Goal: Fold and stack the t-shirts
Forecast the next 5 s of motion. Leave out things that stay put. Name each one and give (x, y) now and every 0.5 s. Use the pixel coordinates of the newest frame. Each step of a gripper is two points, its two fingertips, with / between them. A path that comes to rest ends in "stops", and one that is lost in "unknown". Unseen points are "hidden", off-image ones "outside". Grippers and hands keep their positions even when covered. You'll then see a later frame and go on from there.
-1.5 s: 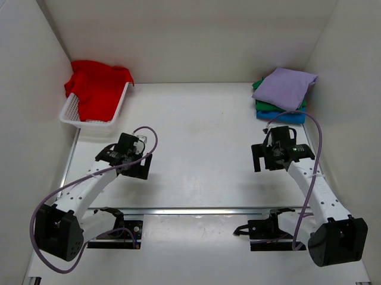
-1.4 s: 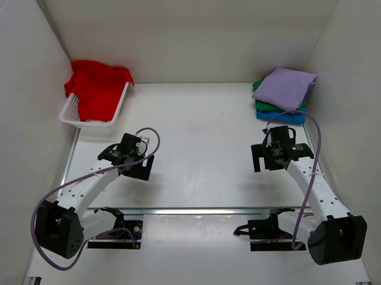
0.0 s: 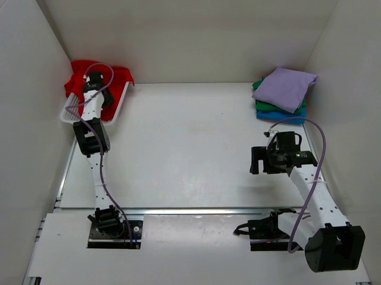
red t-shirt: (98, 88) (136, 118) (175, 147) (210, 175) stops
white plastic basket: (96, 100) (99, 100) (102, 101) (105, 102) (105, 101) (101, 100) stops
robot's left gripper: (96, 110)/(110, 105) (105, 97)/(105, 97) (140, 42)/(140, 42) (149, 137)/(150, 137) (140, 127)/(148, 124) (130, 108)/(139, 103) (126, 103)/(140, 96) (161, 167)/(174, 164) (175, 181)/(186, 178) (170, 180)/(182, 176) (172, 182)/(173, 182)
robot's right gripper: (251, 171)/(269, 169) (251, 170)/(270, 169) (256, 165)/(275, 165) (254, 165)/(274, 164) (253, 166)/(272, 164) (253, 165)/(273, 164) (255, 165)/(274, 165) (261, 167)/(279, 172) (258, 164)/(275, 170) (265, 159)/(273, 162) (268, 161)/(268, 161)

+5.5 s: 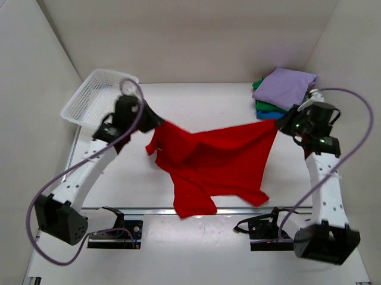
red t-shirt: (213, 163) (195, 131) (204, 148) (205, 147) (202, 138) (201, 135) (201, 135) (199, 137) (199, 145) (202, 146) (200, 142)
robot's left gripper: (163, 121)/(163, 121) (124, 85)/(124, 85) (128, 83)/(128, 83) (159, 77)/(163, 75) (147, 129)/(157, 124) (151, 184)/(162, 180) (162, 173)/(169, 170) (154, 179)/(154, 179) (146, 182)/(146, 182) (149, 152)/(149, 152) (152, 126)/(152, 126)
robot's right gripper: (276, 122)/(276, 122) (299, 108)/(299, 108) (307, 94)/(307, 94) (266, 97)/(270, 99) (263, 124)/(273, 128) (254, 163)/(265, 167) (258, 176)/(261, 177) (258, 174)/(258, 174) (262, 182)/(262, 182) (261, 183)/(261, 183) (262, 169)/(262, 169)

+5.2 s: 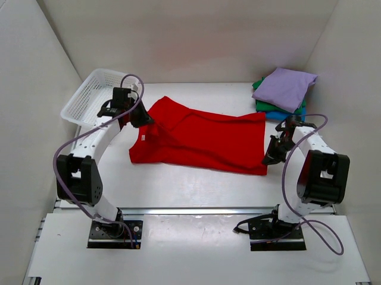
red t-shirt: (198, 140) (198, 137) (198, 135) (198, 135) (198, 142) (198, 149) stops
robot's left gripper: (153, 121)/(153, 121) (154, 118)/(154, 118) (148, 112)/(156, 107) (153, 150)/(159, 146) (155, 157)/(159, 156) (147, 174)/(152, 172) (142, 149)/(149, 145) (147, 124)/(156, 119) (153, 123)/(156, 121) (156, 119)/(156, 119) (155, 110)/(155, 110)
robot's right gripper: (262, 164)/(262, 164) (261, 157)/(261, 157) (259, 143)/(265, 149) (253, 150)/(254, 151) (245, 159)/(246, 159) (251, 168)/(252, 169) (250, 147)/(252, 148) (252, 130)/(257, 133) (253, 125)/(259, 129) (256, 125)/(256, 125) (256, 120)/(256, 120)

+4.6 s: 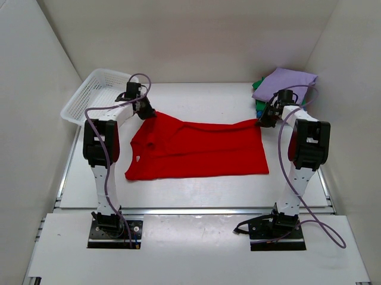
robot's left gripper: (156, 115)/(156, 115) (155, 104)/(155, 104) (150, 121)/(150, 121) (147, 144)/(147, 144) (147, 152)/(147, 152) (148, 163)/(154, 159) (169, 136)/(173, 133) (179, 105)/(187, 100) (163, 137)/(177, 131) (175, 195)/(189, 191) (191, 202)/(191, 202)
robot's right gripper: (256, 124)/(256, 124) (258, 116)/(258, 116) (258, 123)/(258, 123) (258, 135)/(258, 135) (261, 146)/(261, 146) (259, 134)/(259, 134) (247, 147)/(247, 147) (214, 188)/(215, 188) (227, 170)/(236, 173) (224, 197)/(229, 199) (224, 203)/(224, 203)

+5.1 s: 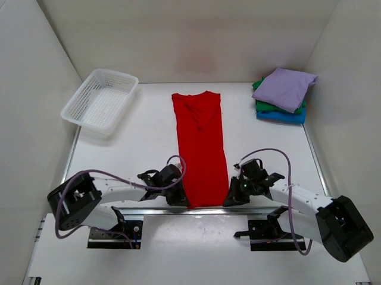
red t-shirt: (202, 150) (200, 144) (200, 135) (199, 133) (197, 138) (197, 157) (199, 136) (199, 137) (207, 131) (236, 112) (269, 92)
robot's left gripper: (189, 204)/(189, 204) (183, 178)/(183, 178) (169, 135)/(177, 128) (173, 175)/(182, 167) (179, 168)/(179, 168) (169, 187)/(169, 187) (171, 106)/(176, 100) (161, 141)/(166, 132) (157, 138)/(160, 129) (159, 141)/(163, 133) (160, 144)/(164, 136)
robot's right gripper: (224, 205)/(224, 205) (221, 180)/(221, 180) (221, 134)/(229, 137) (218, 168)/(226, 173) (217, 169)/(217, 169) (217, 191)/(217, 191) (220, 109)/(228, 114) (219, 129)/(228, 135) (211, 124)/(212, 125) (246, 92)/(247, 92) (279, 74)/(280, 73)

